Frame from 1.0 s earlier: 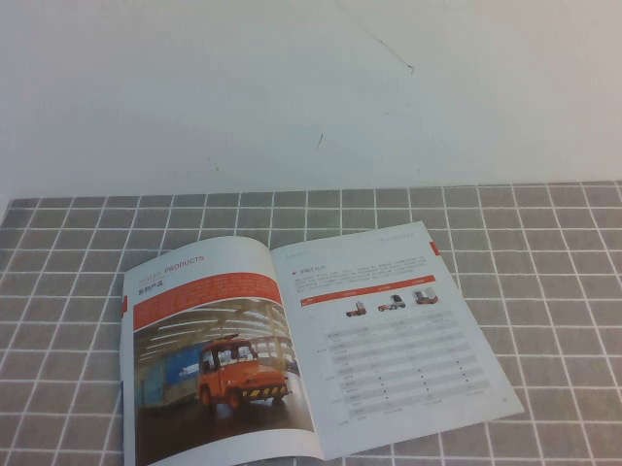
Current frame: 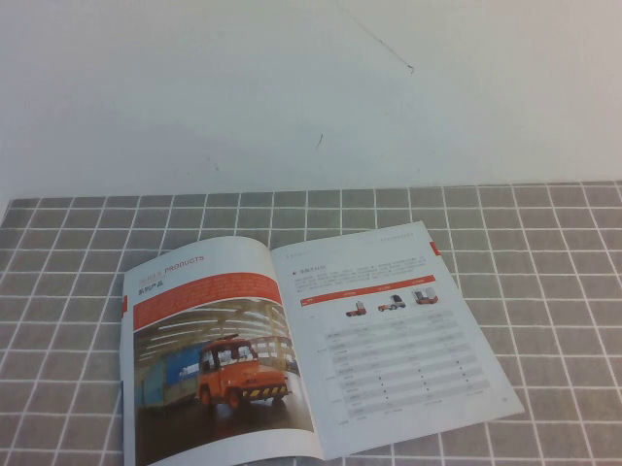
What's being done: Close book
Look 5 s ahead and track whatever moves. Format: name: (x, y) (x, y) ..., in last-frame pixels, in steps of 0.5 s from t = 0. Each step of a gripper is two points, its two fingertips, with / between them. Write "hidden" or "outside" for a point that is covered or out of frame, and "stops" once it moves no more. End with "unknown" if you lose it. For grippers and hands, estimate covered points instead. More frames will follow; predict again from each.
vehicle brochure book: (307, 348) (307, 348) (307, 348) (307, 348) (307, 348) (307, 348) (307, 348) (303, 346) (298, 345) (303, 342) (335, 331)
left gripper: outside outside outside outside outside (94, 388)/(95, 405) (132, 377)/(133, 392) (135, 364)/(137, 378) (144, 380)/(146, 394) (165, 381)/(168, 395) (245, 344)/(248, 359)
right gripper: outside outside outside outside outside outside (499, 335)/(504, 350) (487, 367)/(493, 382) (482, 363)/(489, 379) (479, 363)/(487, 378) (472, 369)/(478, 383)

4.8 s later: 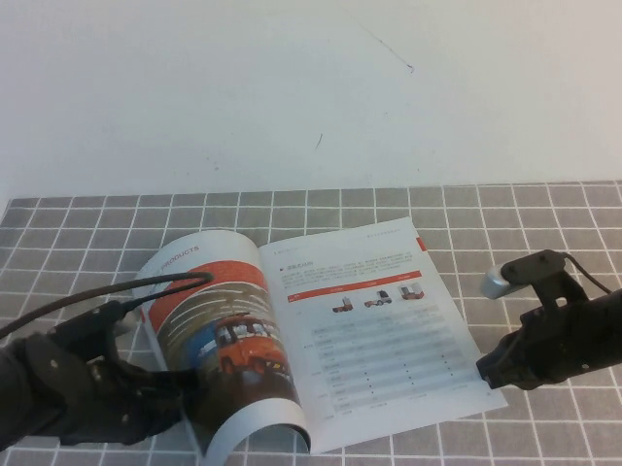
vehicle brochure book: (312, 339) (369, 318) (376, 332) stops
left gripper: (196, 376)/(198, 391) (319, 296)/(322, 310) (156, 171)/(154, 185) outside outside outside (26, 437)/(30, 454) outside outside outside outside
right gripper: (476, 363)/(483, 378) (466, 379)/(471, 392) (606, 244)/(611, 260) outside outside outside outside outside outside outside outside

